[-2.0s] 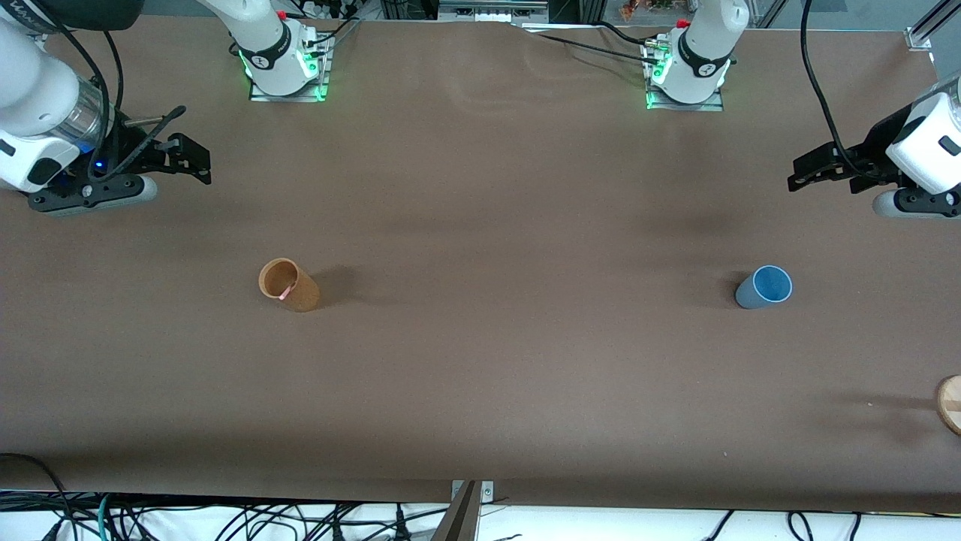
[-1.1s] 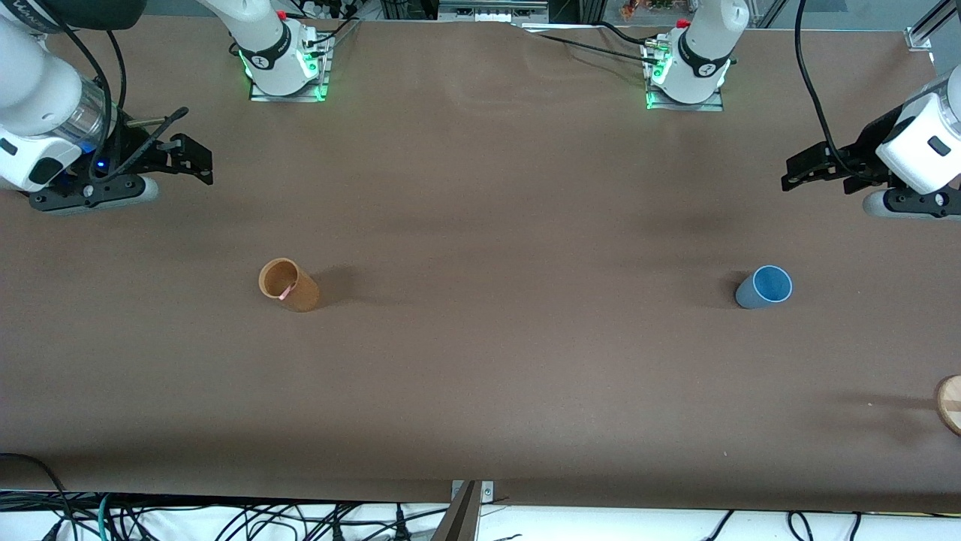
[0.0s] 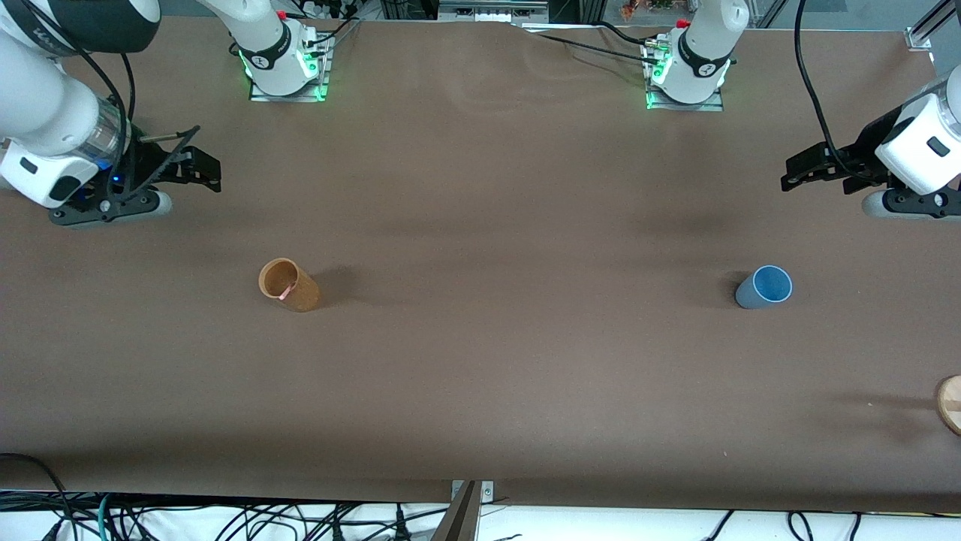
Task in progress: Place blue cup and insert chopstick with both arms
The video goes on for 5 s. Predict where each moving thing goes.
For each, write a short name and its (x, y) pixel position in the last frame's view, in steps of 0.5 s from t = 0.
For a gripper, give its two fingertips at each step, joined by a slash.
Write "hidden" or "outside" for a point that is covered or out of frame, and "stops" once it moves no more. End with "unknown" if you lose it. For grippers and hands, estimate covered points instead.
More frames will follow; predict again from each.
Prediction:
blue cup: (764, 287) (764, 287) (764, 287) (764, 287) (764, 287) (764, 287) (764, 287) (759, 288) (745, 292) hidden hidden
pink chopstick: (287, 290) (287, 290) (287, 290) (287, 290) hidden hidden hidden hidden (277, 279) (255, 237) hidden
robot's left gripper: (785, 184)/(842, 187) (785, 185)/(842, 188) (760, 230)/(813, 231) (736, 288)/(783, 288) (721, 292)/(766, 294) (726, 285)/(770, 290) (723, 279)/(759, 282) (746, 282)/(750, 282) (710, 286)/(712, 286) (560, 260)/(562, 260) (490, 263)/(492, 262)
robot's right gripper: (160, 197)/(217, 188) (191, 228)/(243, 214) (227, 257)/(275, 243) (253, 277)/(297, 261) (264, 294)/(303, 278) (278, 299)/(303, 288) (284, 297)/(298, 291) (288, 297)/(292, 295) (273, 284)/(276, 282) (251, 241)/(255, 239) (289, 234)/(293, 232)

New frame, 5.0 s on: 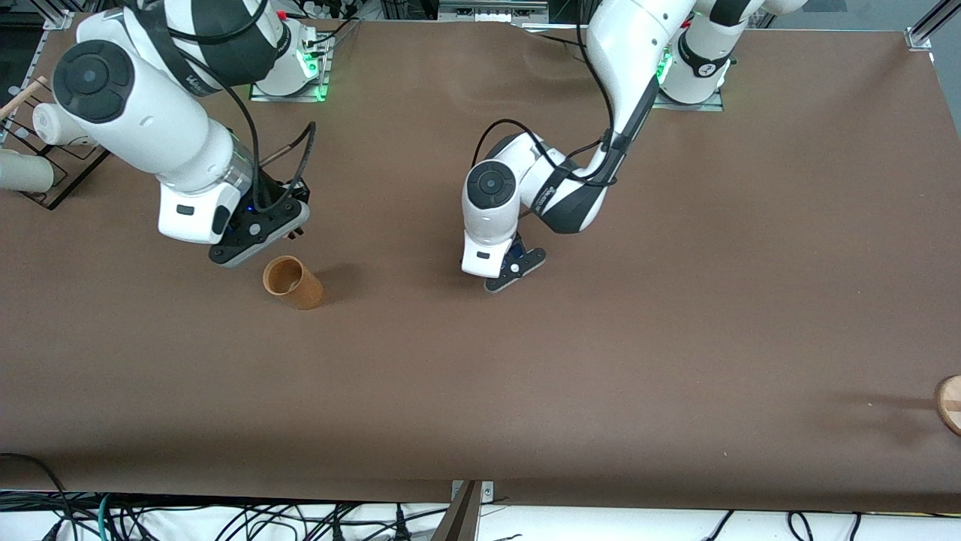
robot's left gripper: (488, 263)/(490, 262) (483, 273)/(493, 268) (481, 273)/(518, 256) (534, 254)/(582, 246) (669, 276)/(723, 286) (807, 246)/(871, 248) (826, 213)/(887, 214) (810, 203)/(869, 206) stops
robot's right gripper: (292, 234)/(296, 232) (295, 237)/(299, 234) (320, 229)/(324, 227) (396, 225)/(400, 224) (477, 236)/(481, 235) (498, 251)/(502, 250) (498, 260)/(502, 259) (504, 254)/(508, 253) (506, 250)/(511, 248) (505, 264)/(509, 263) (500, 272)/(504, 271)

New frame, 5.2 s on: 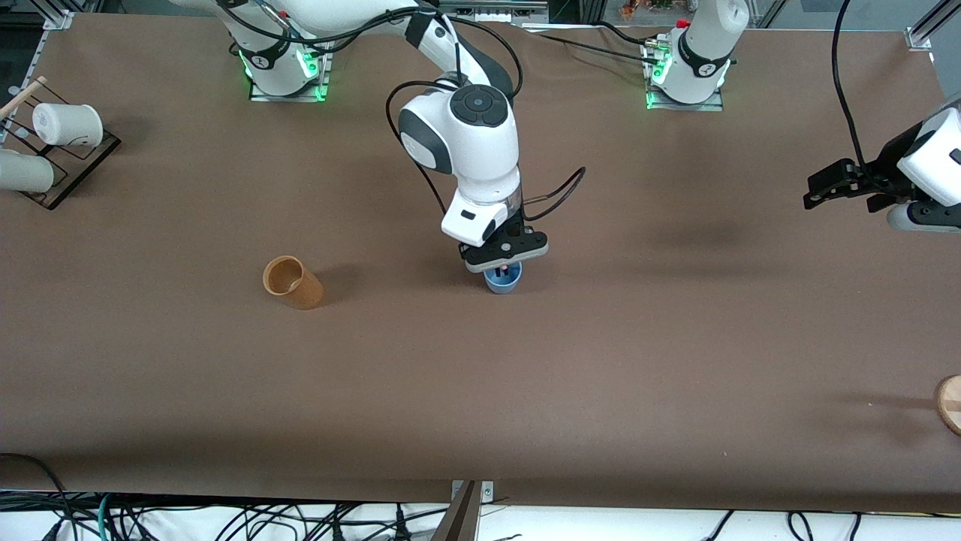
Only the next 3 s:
robot's right gripper: (498, 273)/(504, 272) (483, 275)/(517, 267) (443, 266)/(493, 259) (348, 271)/(399, 257) (247, 238)/(301, 220) (169, 187)/(223, 167) unknown

